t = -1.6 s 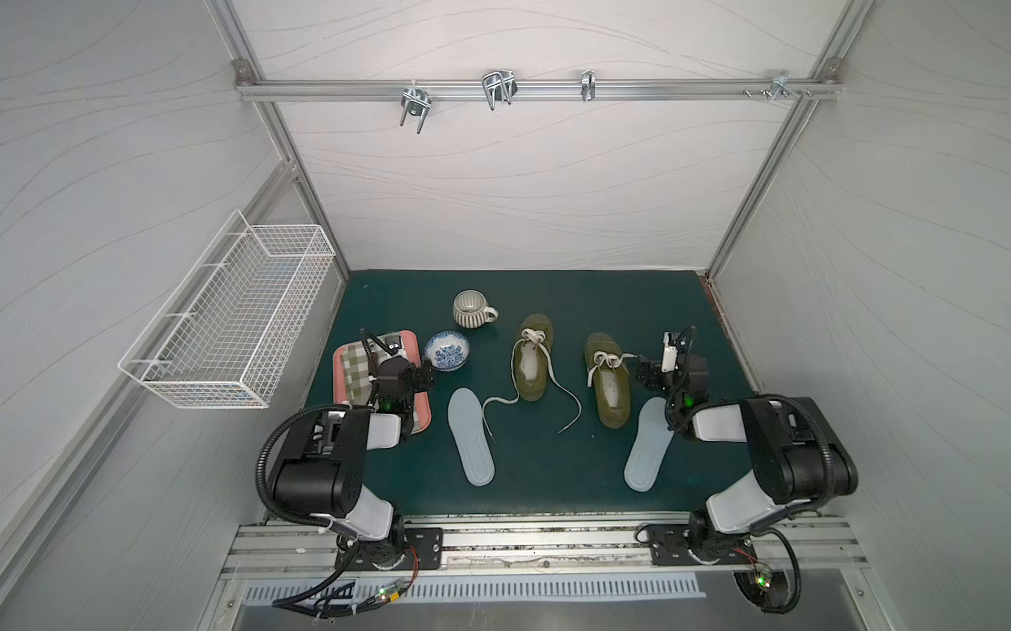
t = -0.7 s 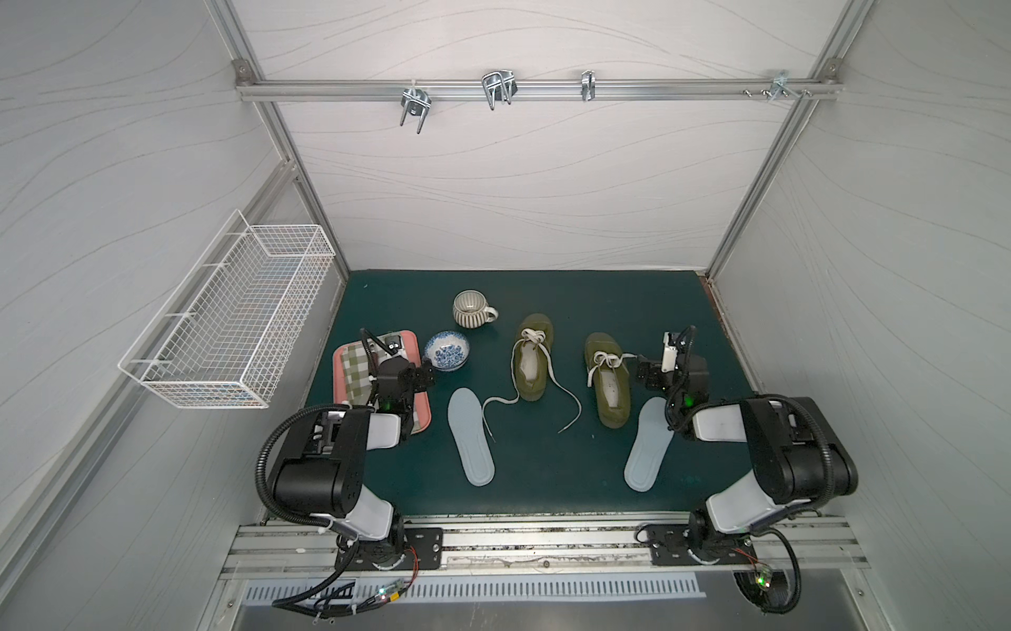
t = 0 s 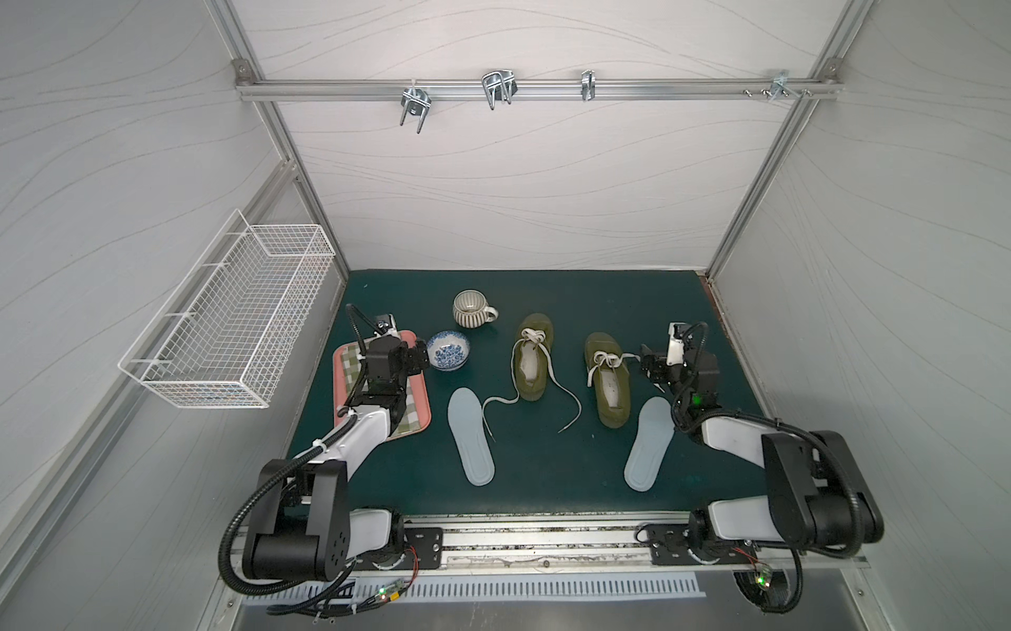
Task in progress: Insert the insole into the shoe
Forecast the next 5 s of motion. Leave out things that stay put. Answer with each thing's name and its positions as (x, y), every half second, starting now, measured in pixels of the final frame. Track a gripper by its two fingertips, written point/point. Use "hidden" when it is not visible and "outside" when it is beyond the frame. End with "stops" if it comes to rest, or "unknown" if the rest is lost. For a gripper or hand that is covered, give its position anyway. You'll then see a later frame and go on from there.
light blue insole: (471, 435) (471, 435) (471, 435) (471, 435) (471, 435) (473, 436) (476, 439) (482, 432) (491, 413) (499, 399) (498, 401)
left gripper: (427, 347)/(425, 364) (443, 371)/(443, 392) (460, 394)/(461, 419) (461, 396)/(464, 421) (460, 393)/(463, 416) (461, 396)/(463, 412) (457, 403)/(461, 413) (456, 402)/(459, 409) (460, 391)/(461, 398) (463, 385)/(464, 391) (463, 383)/(464, 390)
right gripper: (645, 368)/(643, 349) (606, 385)/(603, 364) (568, 403)/(562, 380) (558, 411)/(552, 388) (554, 416)/(548, 393) (550, 420)/(544, 397) (543, 423)/(536, 401) (527, 434)/(514, 412) (509, 440)/(493, 421) (494, 428)/(480, 410) (494, 426)/(479, 405)

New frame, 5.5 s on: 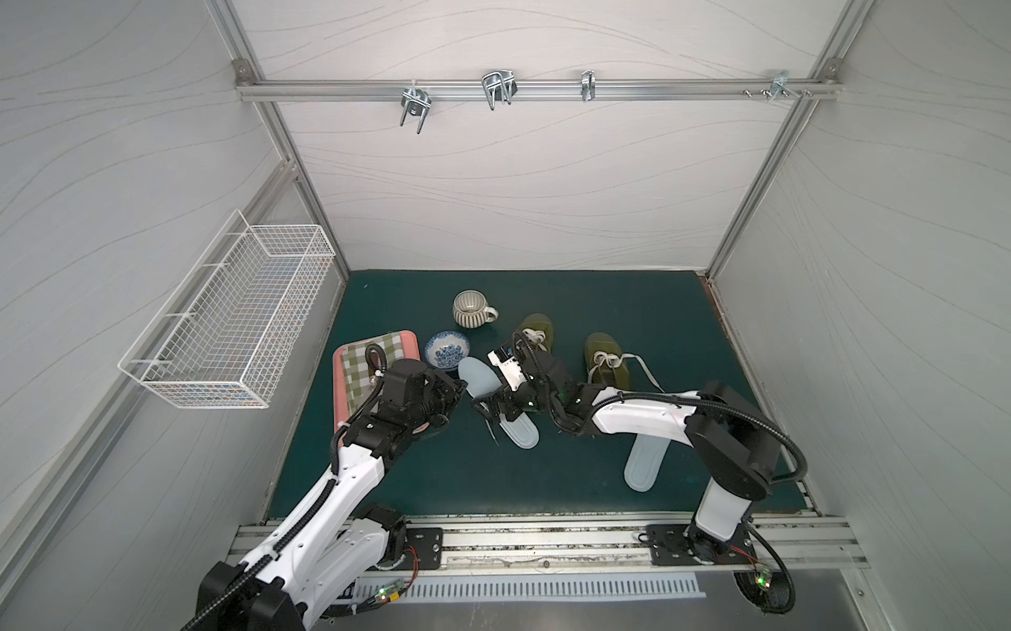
light blue insole: (496, 401) (497, 404) (498, 405) (498, 403) (499, 399) (508, 393) (559, 372) (611, 351) (620, 352) stops
left gripper: (463, 383)/(464, 390) (463, 385)/(464, 391) (463, 386)/(464, 393) (464, 386)/(464, 393) (465, 384)/(464, 391) (471, 379)/(467, 392) (494, 373)/(487, 388) (518, 367)/(508, 384) (538, 365)/(523, 382) (543, 358)/(528, 372) (542, 357)/(526, 368)
right gripper: (491, 421)/(475, 402) (491, 426)/(476, 407) (491, 432)/(477, 413) (502, 441)/(489, 422) (509, 434)/(494, 417) (515, 420)/(506, 409) (564, 398)/(555, 387) (613, 377)/(605, 366) (625, 376)/(615, 365) stops

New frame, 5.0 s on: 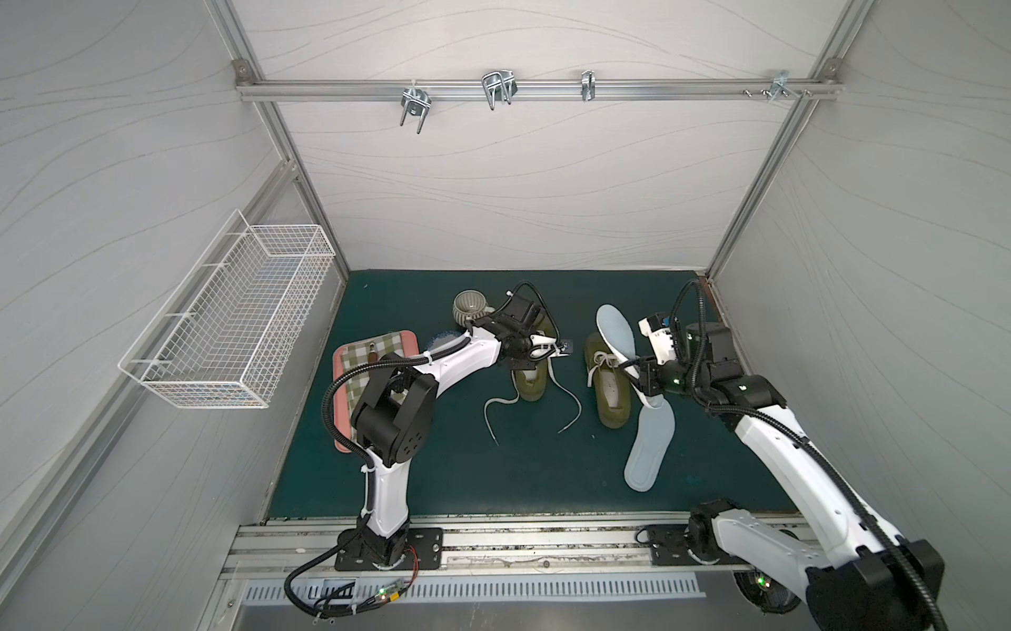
light blue insole: (626, 352) (626, 352) (624, 353) (624, 353) (618, 357) (606, 364) (600, 379) (584, 396) stops
olive green shoe with white laces: (532, 357) (532, 357) (532, 353) (531, 354) (529, 360) (526, 369) (536, 383) stops
right gripper: (630, 377)/(622, 366) (630, 377)/(622, 366) (629, 377)/(621, 366) (629, 377)/(621, 366) (622, 380)/(615, 369) (609, 385)/(604, 375) (603, 398)/(600, 388) (587, 409)/(585, 398) (579, 410)/(579, 400) stops

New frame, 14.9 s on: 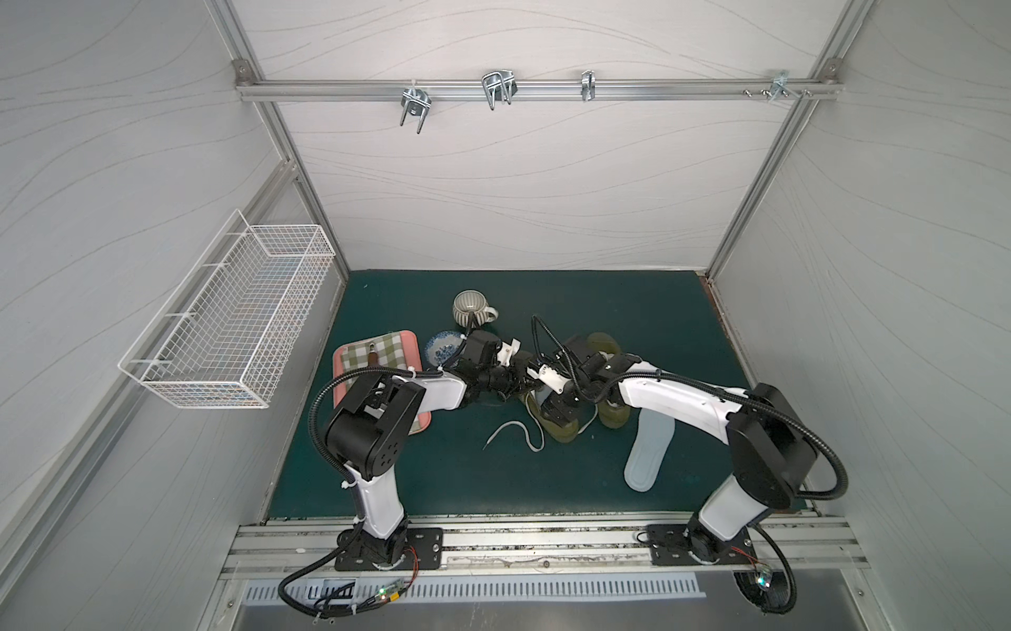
olive green shoe with white laces: (550, 399) (551, 398) (551, 394) (551, 393) (548, 390) stops
right gripper: (547, 416)/(548, 405) (556, 417)/(555, 406) (572, 410)/(568, 399) (578, 405)/(573, 396) (572, 405)/(567, 396) (561, 404)/(558, 394) (550, 400)/(547, 390) (558, 404)/(554, 393) (568, 405)/(563, 394) (563, 404)/(558, 393) (559, 403)/(554, 391)

